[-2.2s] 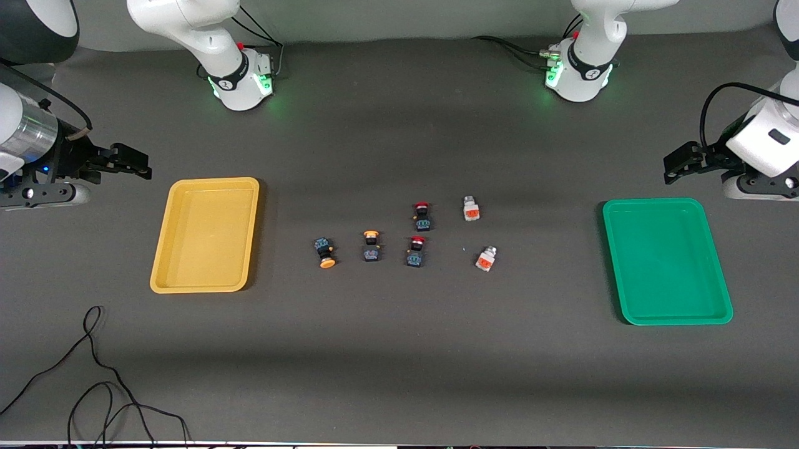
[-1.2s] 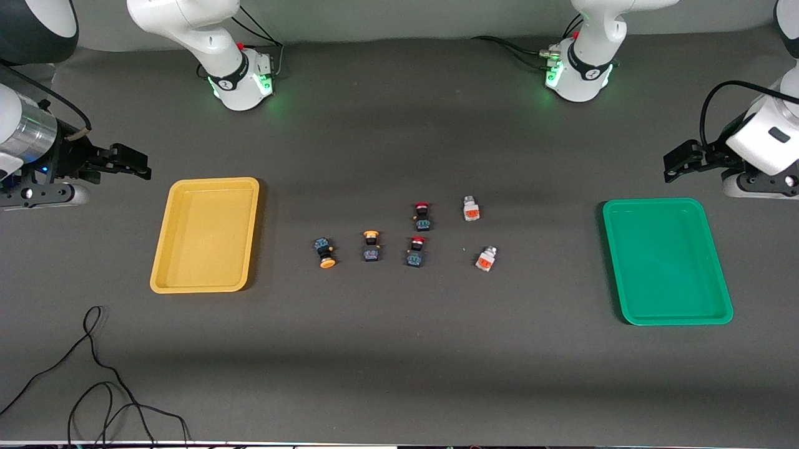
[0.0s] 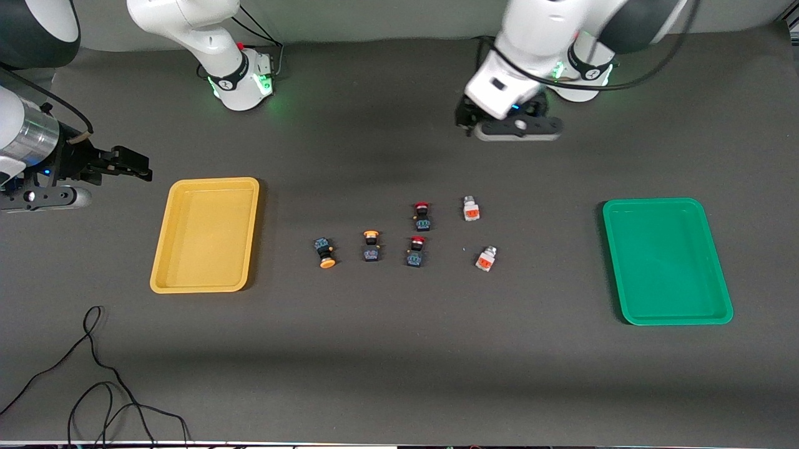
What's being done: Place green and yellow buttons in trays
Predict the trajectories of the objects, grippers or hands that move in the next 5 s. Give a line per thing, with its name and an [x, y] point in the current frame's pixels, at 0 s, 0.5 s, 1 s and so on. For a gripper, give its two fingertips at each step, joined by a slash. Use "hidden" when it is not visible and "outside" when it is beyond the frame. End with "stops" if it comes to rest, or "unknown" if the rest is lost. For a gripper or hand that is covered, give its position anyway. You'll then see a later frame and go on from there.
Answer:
white and orange button switch: [471, 208] [471, 208] [471, 208] [471, 208] hidden hidden hidden [619, 210] [626, 226] [637, 250] [645, 267]
yellow-capped black button: [325, 252] [325, 252] [325, 252] [325, 252] [325, 252] [325, 252] [325, 252] [325, 252] [299, 246] [260, 238] [215, 231]
robot's left gripper: [470, 132]/[515, 132] [446, 142]/[487, 140] [445, 180]/[481, 180] [455, 203]/[487, 203] [455, 209]/[483, 209] [460, 212]/[473, 212] [483, 199]/[499, 198] [559, 200]/[578, 198] [682, 219]/[701, 218] [660, 256]/[677, 256] [636, 271]/[650, 270]
robot's right gripper: [103, 180]/[149, 177] [100, 180]/[147, 177] [123, 184]/[169, 179] [190, 198]/[232, 195] [254, 222]/[292, 218] [278, 239]/[312, 235] [301, 250]/[333, 245] [306, 255]/[334, 251] [314, 258]/[329, 256] [287, 240]/[304, 240] [204, 229]/[222, 229]

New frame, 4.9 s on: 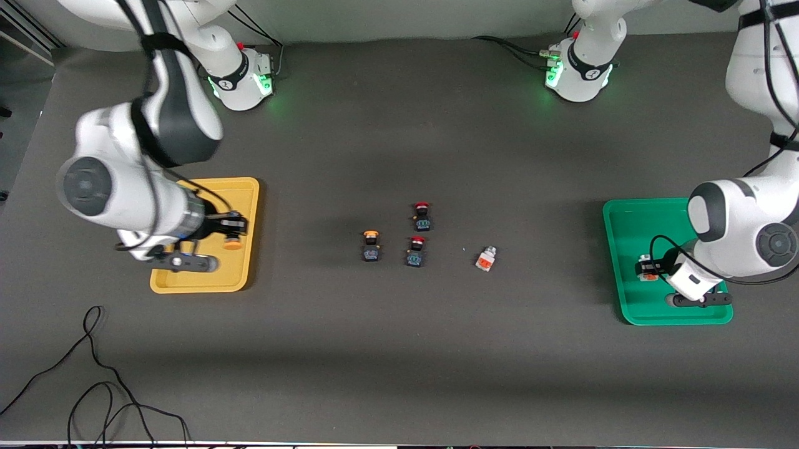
white and orange button switch: [486, 258] [486, 258] [486, 258] [486, 258] [486, 258] [486, 258] hidden hidden hidden hidden [685, 217]
yellow-capped black button: [231, 232] [177, 230] [194, 236] [211, 237] [220, 239] [227, 239] [227, 239] [227, 239] hidden [227, 239] [227, 239]
robot's left gripper: [638, 271]/[653, 270] [634, 272]/[662, 270] [688, 248]/[731, 247] [617, 248]/[661, 254] [501, 220]/[539, 236] [472, 235]/[505, 251] [467, 251]/[498, 265] [473, 259]/[496, 269] [485, 263]/[499, 269] [531, 231]/[549, 235] [658, 229]/[677, 230]
robot's right gripper: [225, 230]/[243, 231] [169, 230]/[186, 228] [187, 238]/[203, 236] [206, 239]/[220, 238] [214, 240]/[228, 240] [215, 241]/[240, 241] [208, 236]/[239, 236] [245, 229]/[280, 236] [305, 232]/[340, 238] [340, 245]/[373, 250] [351, 252]/[382, 256]

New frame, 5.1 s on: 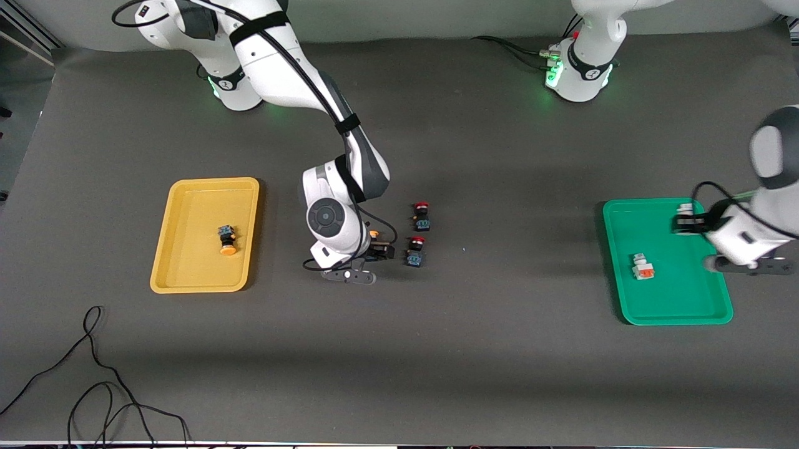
white and orange button switch: [685, 217] [681, 231] [678, 245] [675, 253] stops
yellow-capped black button: [373, 246] [356, 240] [338, 235] [288, 232] [200, 232] [176, 237] [186, 245] [195, 253] stops
robot's left gripper: [677, 228]/[695, 229] [690, 248]/[706, 247] [668, 261]/[685, 260] [691, 256]/[727, 255] [726, 206]/[779, 209] [692, 193]/[748, 203] [675, 197]/[729, 205] stops
robot's right gripper: [352, 253]/[384, 256] [365, 255]/[383, 257] [357, 255]/[371, 257] [277, 236]/[294, 238] [184, 239]/[201, 237] [158, 260]/[174, 257] [187, 264]/[202, 261] [193, 263]/[208, 260] [192, 264]/[206, 262] [181, 267]/[212, 260] [142, 251]/[172, 245]

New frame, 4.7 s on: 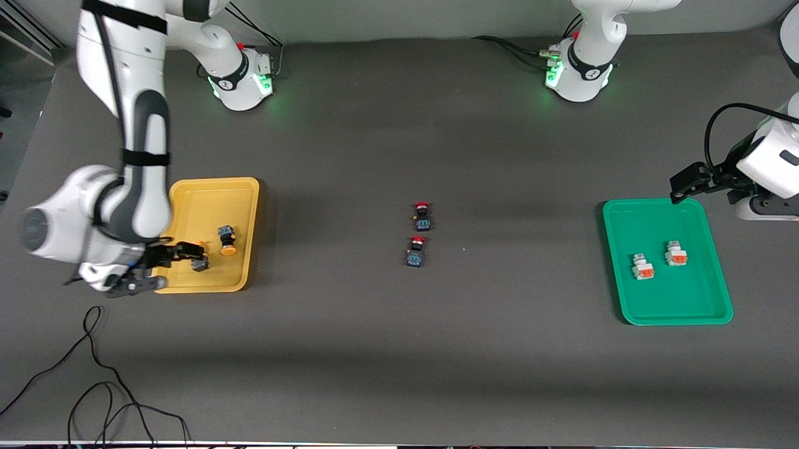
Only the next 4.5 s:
robot's right gripper: [170, 263]/[199, 257] [127, 238]/[162, 234] [77, 195]/[125, 195] [77, 191]/[126, 191] [79, 192]/[127, 192] [56, 198]/[103, 195] [53, 188]/[102, 182] [68, 178]/[116, 171] [81, 180]/[129, 173] [86, 181]/[134, 174]

